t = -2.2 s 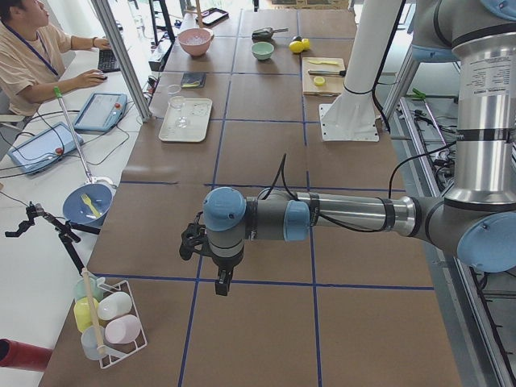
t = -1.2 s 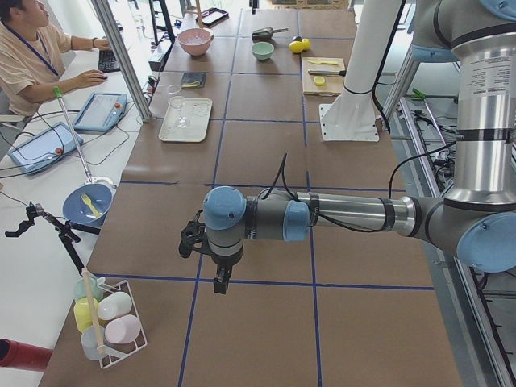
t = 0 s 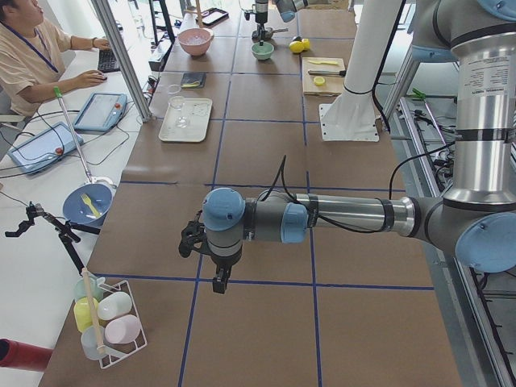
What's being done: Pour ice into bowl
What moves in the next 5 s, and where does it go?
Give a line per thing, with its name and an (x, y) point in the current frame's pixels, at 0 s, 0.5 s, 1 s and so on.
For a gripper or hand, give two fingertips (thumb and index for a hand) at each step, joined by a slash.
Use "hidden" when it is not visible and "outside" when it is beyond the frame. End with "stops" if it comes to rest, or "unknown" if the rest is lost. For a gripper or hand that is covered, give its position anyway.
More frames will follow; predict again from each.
green bowl: (262, 51) (255, 67) (247, 84) (245, 104) (251, 131) (253, 141) stops
hand on the left: (101, 72)/(107, 77) (76, 80)/(81, 85) (51, 89)/(55, 93) (35, 96)/(38, 100) (35, 102)/(38, 106) outside outside outside outside outside outside
hand on the right: (108, 48)/(113, 45) outside outside outside (31, 66)/(35, 56) (34, 66)/(38, 59) (41, 65)/(45, 63) (47, 65)/(51, 68) (43, 69)/(44, 74) (35, 73)/(34, 80) outside
robot's left gripper: (223, 287)/(232, 257) (223, 286)/(232, 256) (223, 285)/(232, 256) (224, 284)/(233, 255) (224, 283)/(234, 254) (224, 282)/(234, 253) (224, 279)/(234, 251) (220, 273)/(232, 247) (208, 264)/(224, 239) (190, 246)/(210, 226) (189, 222)/(210, 204)
robot's right gripper: (261, 48)/(259, 44) (258, 49)/(258, 48) (245, 66)/(245, 65) (247, 102)/(247, 102) (256, 129)/(256, 128) (256, 135)/(256, 134) (244, 119)/(247, 109) (240, 60)/(239, 51) (253, 18)/(249, 10) (274, 4)/outside (277, 3)/outside

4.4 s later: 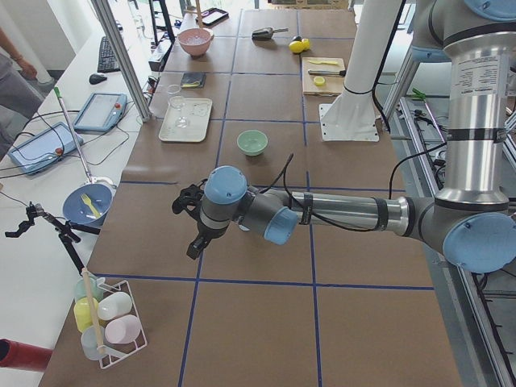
robot's left gripper: (193, 251)/(213, 229) (187, 227)/(208, 209) (206, 215)/(223, 197) (224, 215)/(238, 196) (230, 217)/(242, 199) (236, 218)/(246, 199) (243, 216)/(252, 197) (249, 216)/(257, 197) (255, 219)/(262, 200) (250, 231)/(255, 211) (247, 233)/(249, 212)

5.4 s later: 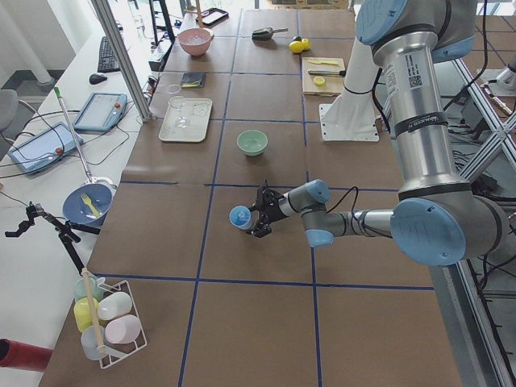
light blue cup: (241, 218) (241, 216) (239, 215) (237, 213) (238, 195) (240, 177) (238, 165) (232, 162) (234, 155) (237, 149) (240, 146)
robot's left gripper: (246, 231)/(247, 210) (244, 229)/(244, 209) (237, 227)/(238, 207) (235, 228)/(236, 208) (234, 223)/(235, 209) (236, 188)/(243, 177) (234, 176)/(243, 166) (224, 171)/(232, 163) (225, 158)/(232, 156) (230, 148)/(237, 152) (233, 145)/(240, 153)

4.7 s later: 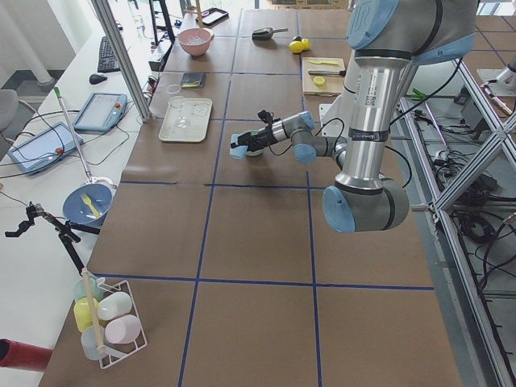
light blue cup: (239, 146) (240, 146) (242, 147) (245, 146) (249, 145) (253, 139) (256, 132) (260, 124) (255, 138) (248, 174) (245, 196)
robot's left gripper: (232, 146)/(239, 152) (233, 144)/(240, 154) (233, 140)/(239, 154) (237, 139)/(242, 154) (242, 139)/(246, 154) (242, 128)/(247, 142) (247, 127)/(254, 133) (252, 132)/(260, 125) (251, 146)/(255, 133) (242, 177)/(245, 163) (239, 218)/(242, 203)

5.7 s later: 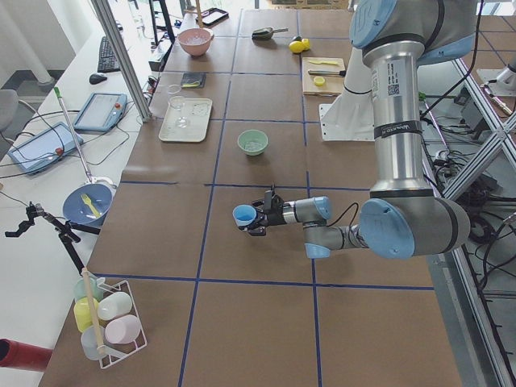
robot's left gripper: (239, 227)/(241, 212) (240, 229)/(243, 209) (237, 222)/(242, 202) (219, 214)/(228, 195) (203, 223)/(217, 206) (204, 259)/(221, 240) (227, 280)/(239, 254) (236, 287)/(246, 260) (239, 293)/(247, 263) (232, 292)/(241, 262) (231, 290)/(240, 260)
robot's right gripper: (277, 1)/outside (277, 1)/outside (277, 1)/outside (277, 1)/outside outside outside (261, 9)/(258, 4) (251, 24)/(249, 21) (250, 59)/(249, 55) (254, 90)/(254, 83) (250, 124)/(251, 114)

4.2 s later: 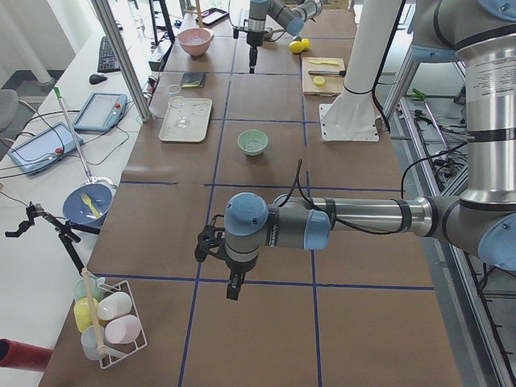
green bowl: (252, 143) (252, 143) (252, 143) (250, 140) (247, 136) (247, 109) (249, 65) (254, 47) (261, 49) stops
robot's left gripper: (235, 293)/(244, 263) (231, 291)/(240, 261) (231, 290)/(240, 260) (230, 290)/(240, 260) (230, 289)/(239, 259) (229, 288)/(239, 259) stops
robot's right gripper: (252, 75)/(252, 69) (253, 108)/(253, 99) (251, 135)/(252, 124) (254, 138)/(254, 132) (251, 133)/(252, 133) (235, 100)/(235, 100) (240, 53)/(240, 53) (256, 41)/(255, 40) (261, 46)/(261, 46) (260, 47)/(260, 47) (259, 39)/(257, 35)

